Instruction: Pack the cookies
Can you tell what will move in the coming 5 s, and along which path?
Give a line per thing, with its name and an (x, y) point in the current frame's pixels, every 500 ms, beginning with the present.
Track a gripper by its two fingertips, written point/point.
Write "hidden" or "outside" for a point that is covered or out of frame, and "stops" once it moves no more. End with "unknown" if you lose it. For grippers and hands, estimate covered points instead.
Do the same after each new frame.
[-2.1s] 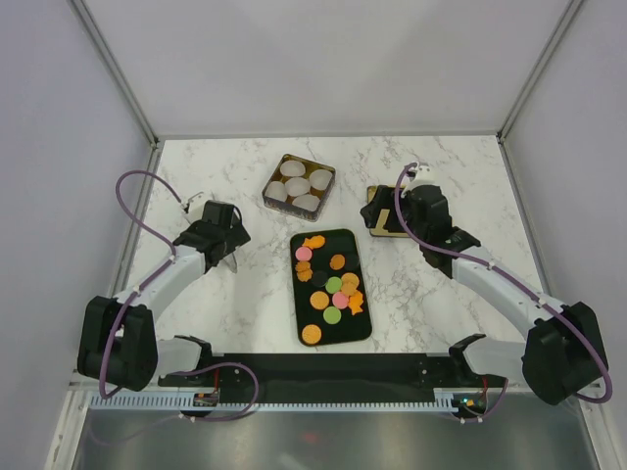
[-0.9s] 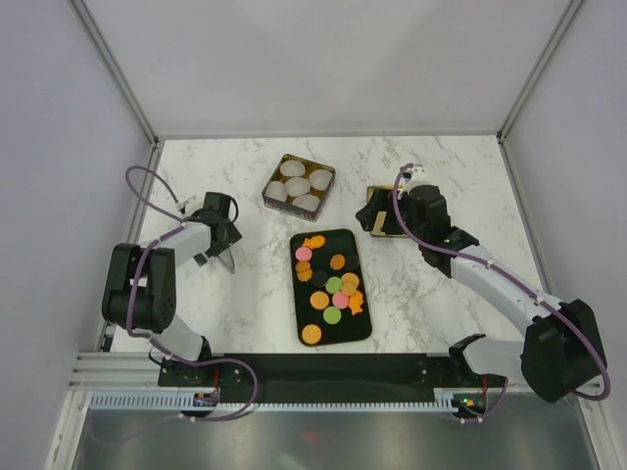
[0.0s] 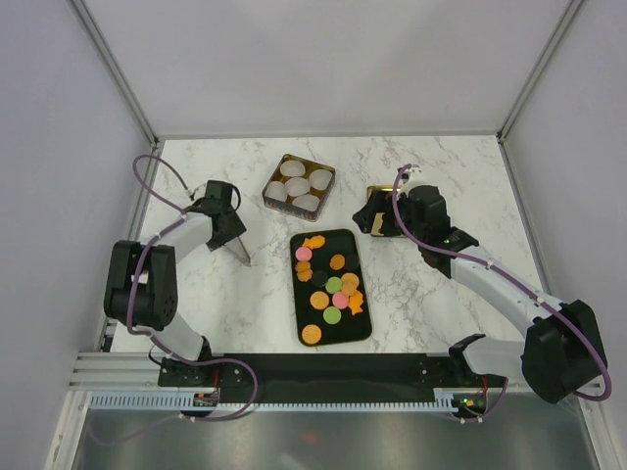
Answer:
metal tongs: (231, 245) (237, 241) (236, 241) (233, 241) (241, 229) (252, 230) (274, 251) (283, 265) (282, 270) (282, 275) (282, 277)
robot's left gripper: (219, 244)/(237, 233) (221, 235)/(245, 222) (219, 244)/(243, 231) (221, 244)/(234, 237) (234, 230)/(246, 224) (246, 233)/(259, 231) (266, 256)/(278, 258) (272, 267)/(287, 270) (272, 272)/(287, 277) (271, 276)/(287, 281) (272, 278)/(286, 283)

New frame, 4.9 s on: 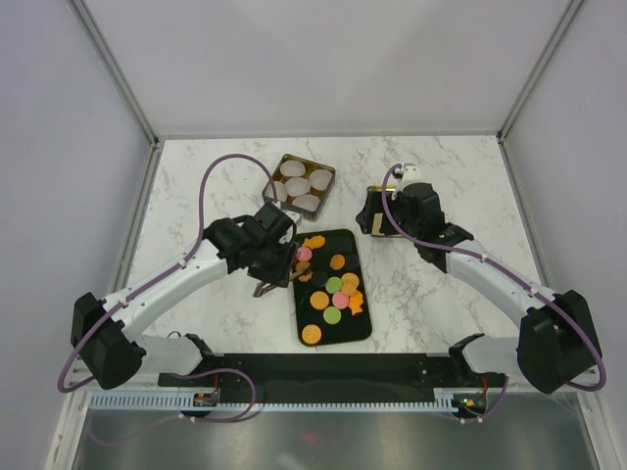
metal tongs: (282, 277) (280, 276) (279, 270) (280, 244) (280, 207) (280, 182) (281, 180) (280, 193) (276, 226) (286, 267) (290, 284)
orange swirl cookie: (303, 266) (298, 260) (300, 255) (302, 237) hidden hidden hidden hidden (287, 169) stops
robot's left gripper: (272, 278)/(286, 283) (273, 278)/(283, 282) (273, 274)/(281, 277) (275, 244)/(283, 247) (273, 191)/(280, 191) (279, 181)/(286, 181) (277, 180)/(289, 180) (280, 177)/(292, 177) (267, 224)/(281, 226) (278, 273)/(291, 279) (278, 285)/(293, 293)

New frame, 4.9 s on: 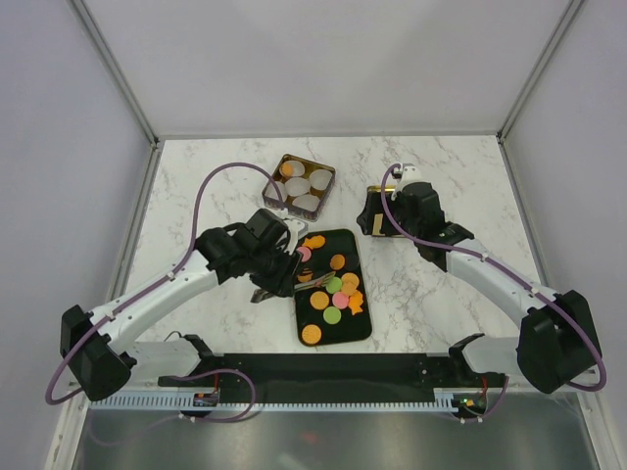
metal tongs: (290, 284) (291, 286) (291, 289) (294, 276) (294, 242) (300, 202) (305, 182) (305, 182) (306, 184) (305, 201) (295, 250)
black round cookie: (319, 278) (319, 278) (319, 277) (322, 265) (322, 227) (320, 189) (319, 172) (320, 174) (321, 182) stops
robot's left gripper: (278, 285)/(292, 293) (279, 287)/(293, 294) (280, 288)/(291, 294) (284, 278)/(294, 283) (283, 234)/(294, 238) (288, 189)/(298, 190) (298, 185)/(308, 186) (297, 185)/(309, 186) (297, 185)/(311, 186) (294, 201)/(307, 204) (287, 254)/(300, 260)

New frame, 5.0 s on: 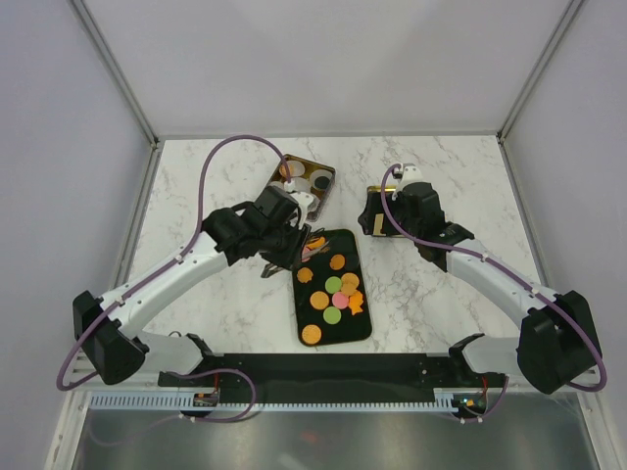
metal tongs: (294, 254) (280, 282) (280, 284) (281, 286) (282, 287) (284, 282) (291, 256) (292, 226) (288, 193) stops
orange flower cookie: (305, 275) (305, 275) (305, 275) (305, 275) (305, 275) (306, 269) (312, 241) (309, 211) (299, 179) (299, 180) hidden
robot's left gripper: (287, 256)/(300, 262) (268, 282)/(282, 289) (268, 282)/(283, 290) (271, 284)/(285, 292) (272, 285)/(285, 293) (275, 284)/(286, 289) (282, 268)/(291, 274) (284, 214)/(295, 216) (282, 197)/(292, 198) stops

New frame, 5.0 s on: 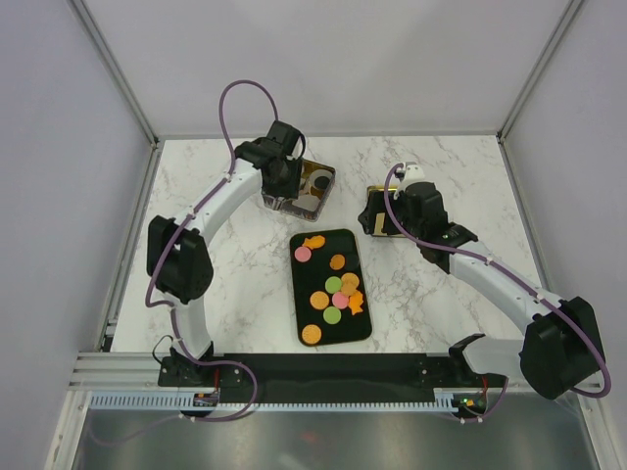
metal tongs: (289, 190) (301, 226) (304, 255) (308, 266) (317, 270) (319, 270) (317, 267) (316, 266) (313, 267) (308, 268) (308, 268)
robot's left gripper: (279, 195)/(294, 197) (288, 219)/(303, 224) (291, 261)/(305, 269) (292, 266)/(306, 274) (303, 272)/(319, 281) (305, 271)/(320, 280) (302, 268)/(317, 277) (302, 268)/(316, 276) (298, 268)/(312, 276) stops

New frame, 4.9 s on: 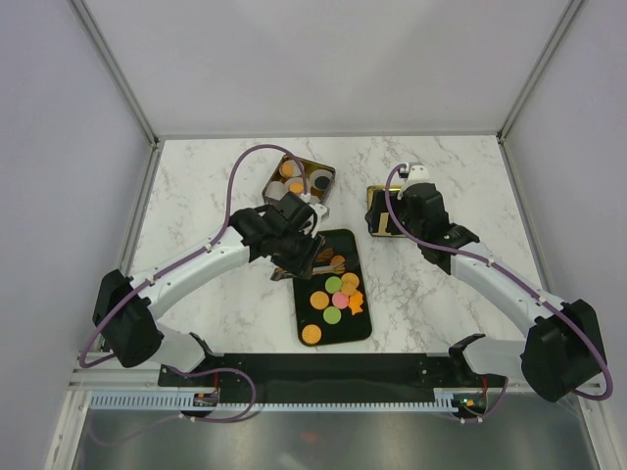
metal tongs: (308, 268) (308, 268) (306, 266) (301, 251) (294, 223) (289, 200) (289, 203) (289, 204) (290, 202) (301, 227) (312, 256)
orange oval cookie: (337, 261) (337, 262) (334, 260) (325, 243) (313, 212) (302, 186) (302, 192) (303, 195) (307, 203) hidden hidden
robot's left gripper: (296, 267)/(310, 274) (296, 268)/(310, 275) (298, 269)/(309, 274) (292, 262)/(302, 266) (276, 218)/(288, 220) (277, 206)/(289, 208) (278, 208)/(290, 210) (277, 210)/(291, 213) (277, 210)/(291, 212) (288, 217)/(303, 221) (298, 259)/(311, 266)

